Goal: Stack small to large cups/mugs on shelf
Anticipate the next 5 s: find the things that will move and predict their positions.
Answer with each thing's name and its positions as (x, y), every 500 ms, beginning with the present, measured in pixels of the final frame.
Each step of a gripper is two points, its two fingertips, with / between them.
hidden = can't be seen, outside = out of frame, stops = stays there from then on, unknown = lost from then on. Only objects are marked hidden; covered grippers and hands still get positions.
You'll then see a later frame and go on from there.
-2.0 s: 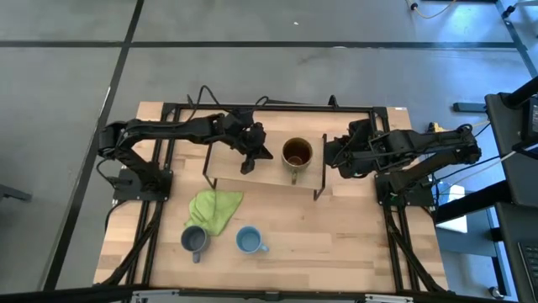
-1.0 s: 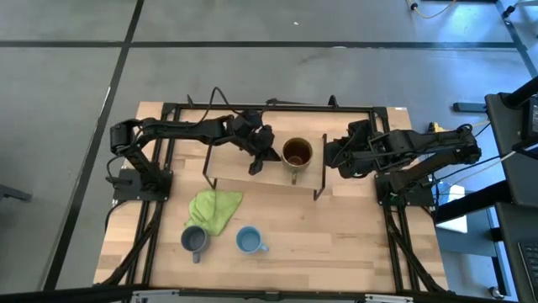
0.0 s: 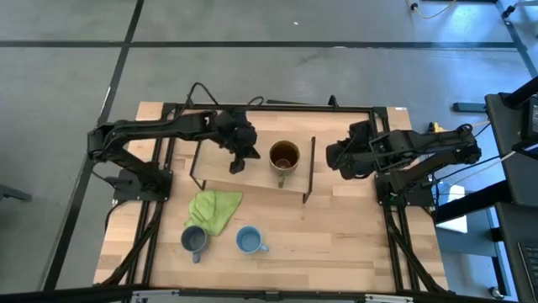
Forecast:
robot's left gripper: (260, 158)/(260, 158) (234, 180)/(234, 180) (225, 201)/(225, 201) (230, 227)/(230, 227) (238, 241)/(238, 242) (243, 224)/(243, 227) (239, 225)/(243, 230) (238, 228)/(243, 234) (241, 231)/(246, 236) (240, 224)/(244, 230) (237, 228)/(241, 234)
robot's right gripper: (339, 142)/(346, 140) (337, 147)/(344, 144) (334, 155)/(345, 150) (335, 176)/(344, 170) (339, 184)/(348, 177) (343, 185)/(352, 177) stops

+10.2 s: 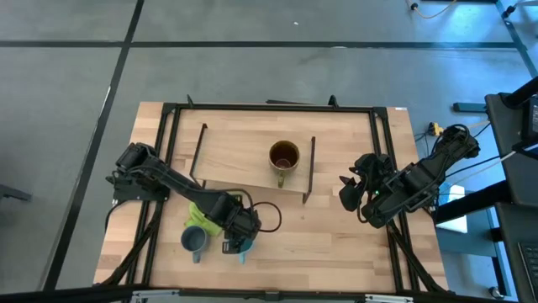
light blue mug: (241, 242) (240, 242) (239, 243) (237, 243) (235, 244) (236, 229) (238, 213) (241, 190) (244, 168) (245, 160) (247, 158)
robot's left gripper: (239, 227)/(239, 232) (242, 226)/(241, 232) (241, 229)/(241, 229) (241, 228)/(241, 229) (238, 230)/(238, 230) (239, 223)/(239, 223) (241, 194)/(241, 194) (245, 159)/(245, 160) (245, 148)/(245, 149) (245, 147)/(245, 147) (249, 144)/(249, 144)

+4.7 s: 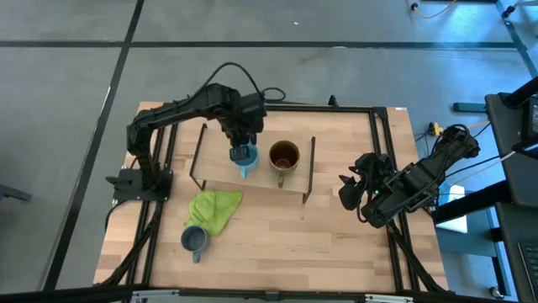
robot's left gripper: (246, 143)/(246, 143) (250, 144)/(250, 144) (248, 145)/(248, 146) (250, 144)/(250, 146) (249, 142)/(249, 144) (249, 144)/(249, 146) (246, 141)/(246, 144) (218, 184)/(218, 187) (188, 221)/(189, 224) (183, 227)/(185, 229) (184, 229)/(189, 233)

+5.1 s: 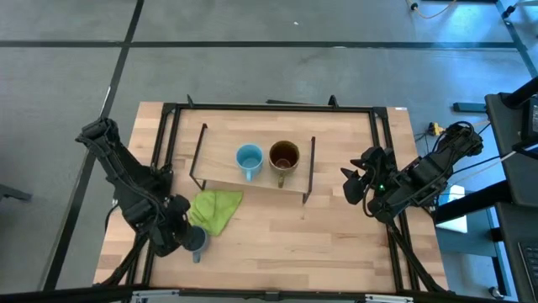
gray mug: (195, 241) (195, 241) (198, 242) (202, 224) (207, 206) (212, 188) (215, 177) (217, 167) (221, 156) (220, 158) (220, 160)
robot's left gripper: (184, 227)/(189, 231) (183, 231)/(188, 235) (186, 235)/(190, 240) (187, 235)/(187, 236) (190, 232)/(190, 232) (205, 176)/(205, 176) (206, 146)/(206, 146) (211, 150)/(211, 150) (214, 144)/(214, 144) (212, 149)/(212, 149) (211, 150)/(211, 150)

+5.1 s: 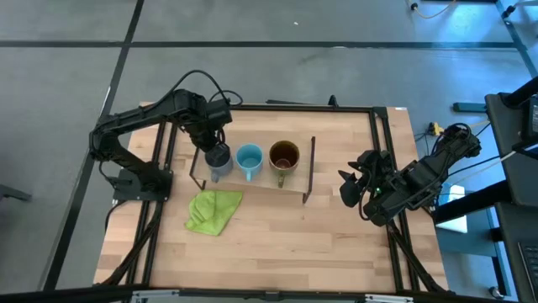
robot's left gripper: (211, 150)/(211, 150) (211, 147)/(213, 148) (217, 136)/(219, 138) (227, 153)/(226, 157) (191, 193)/(190, 194) (185, 226)/(183, 228) (175, 212)/(173, 214) (181, 215)/(180, 217) (193, 231)/(191, 232) stops
robot's right gripper: (340, 172)/(349, 164) (340, 172)/(349, 164) (341, 171)/(350, 164) (328, 181)/(330, 168) (382, 156)/(375, 145) (369, 176)/(363, 162) (371, 188)/(362, 176) (369, 195)/(360, 184) (363, 198)/(356, 186) (352, 212)/(346, 201) (349, 215)/(343, 204)

